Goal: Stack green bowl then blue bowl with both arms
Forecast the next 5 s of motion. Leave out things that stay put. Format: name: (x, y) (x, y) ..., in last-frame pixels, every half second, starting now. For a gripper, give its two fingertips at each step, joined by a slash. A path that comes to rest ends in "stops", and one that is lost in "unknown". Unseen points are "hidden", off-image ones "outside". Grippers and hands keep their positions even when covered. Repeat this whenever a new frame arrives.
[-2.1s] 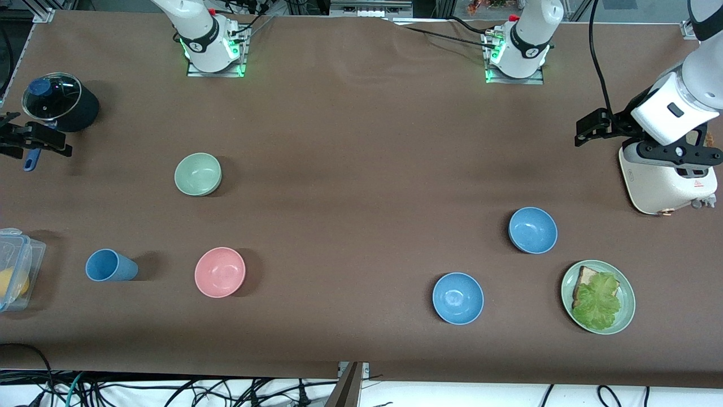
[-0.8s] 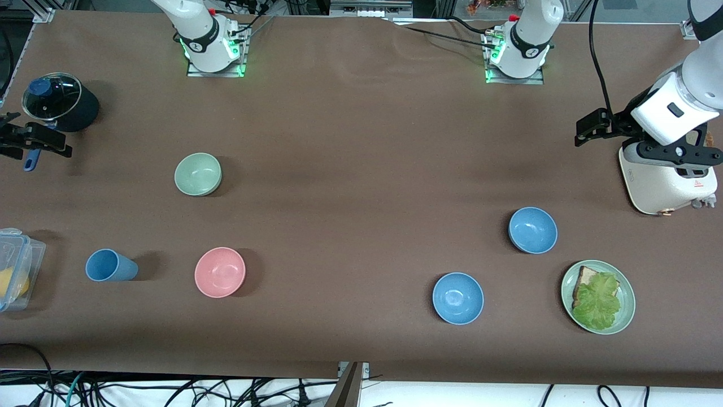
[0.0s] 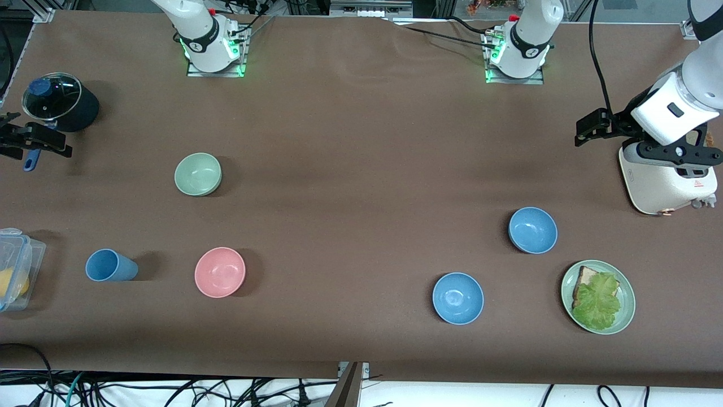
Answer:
robot's right gripper: (23, 155)/(69, 153) (23, 155)/(69, 153) (23, 155)/(68, 153) (23, 155)/(68, 153) (23, 155)/(68, 153) (23, 155)/(68, 153) (23, 155)/(68, 153) (29, 158)/(73, 156) (63, 174)/(101, 173) (105, 189)/(136, 189) (144, 190)/(167, 190)

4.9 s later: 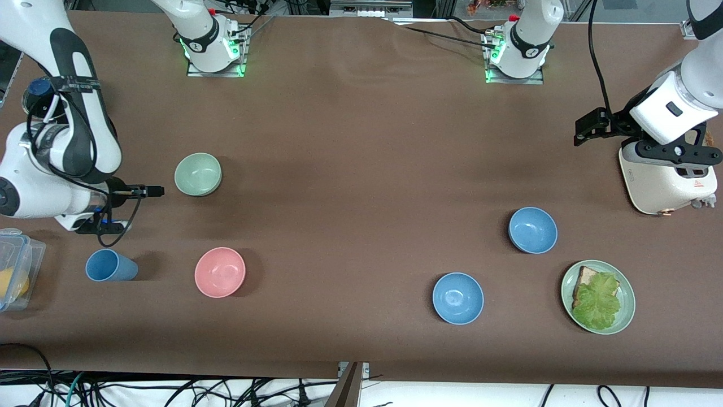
green bowl: (198, 174) (198, 174) (198, 174) (200, 174) (203, 181) (240, 187) (310, 185) (368, 180) (393, 170) (399, 167) (402, 165)
robot's left gripper: (577, 141)/(621, 146) (577, 141)/(621, 146) (578, 141)/(621, 146) (578, 141)/(622, 146) (578, 141)/(622, 146) (584, 143)/(628, 147) (602, 164)/(643, 164) (584, 192)/(620, 190) (575, 208)/(607, 204) (561, 213)/(592, 210) (545, 223)/(574, 221)
robot's right gripper: (137, 191)/(161, 191) (160, 181)/(182, 181) (168, 174)/(189, 174) (178, 172)/(187, 172) (182, 180)/(183, 180) (217, 188)/(218, 188) (295, 183)/(297, 183) (348, 175)/(349, 175) (377, 163)/(378, 163) (383, 159)/(384, 159) (376, 161)/(388, 162)

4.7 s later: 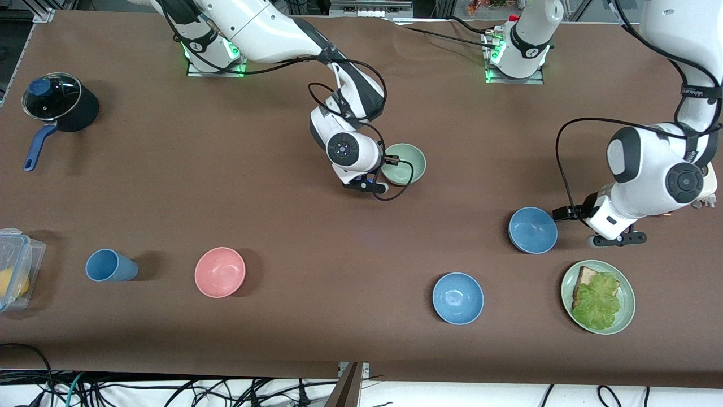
blue bowl: (532, 230) (532, 230) (532, 230) (530, 222) (508, 205) (469, 188) (433, 176) (405, 166) stops
robot's left gripper: (555, 218)/(585, 215) (537, 224)/(566, 223) (538, 225)/(551, 224) (546, 224)/(548, 224) (534, 210)/(537, 210) (465, 185)/(467, 185) (430, 178)/(432, 179) (421, 171)/(423, 172) (422, 168)/(424, 169) (416, 166)/(427, 170) (415, 165)/(441, 176)
robot's right gripper: (382, 160)/(384, 160) (370, 162)/(391, 165) (333, 179)/(365, 180) (227, 207)/(262, 205) (154, 212)/(189, 214) (91, 205)/(130, 208) (14, 170)/(60, 177) (25, 155)/(73, 158) (34, 153)/(82, 155) stops

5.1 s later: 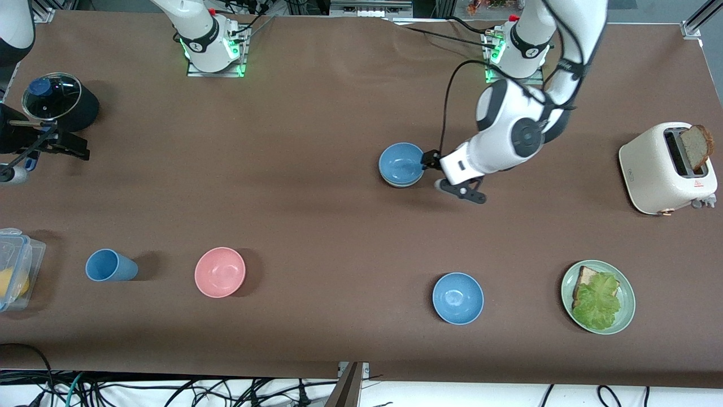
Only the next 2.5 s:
robot's left gripper: (426, 167)/(453, 177) (502, 178)/(531, 184) (589, 153)/(627, 160) (607, 136)/(654, 141) (607, 141)/(653, 144) (604, 141)/(650, 146)

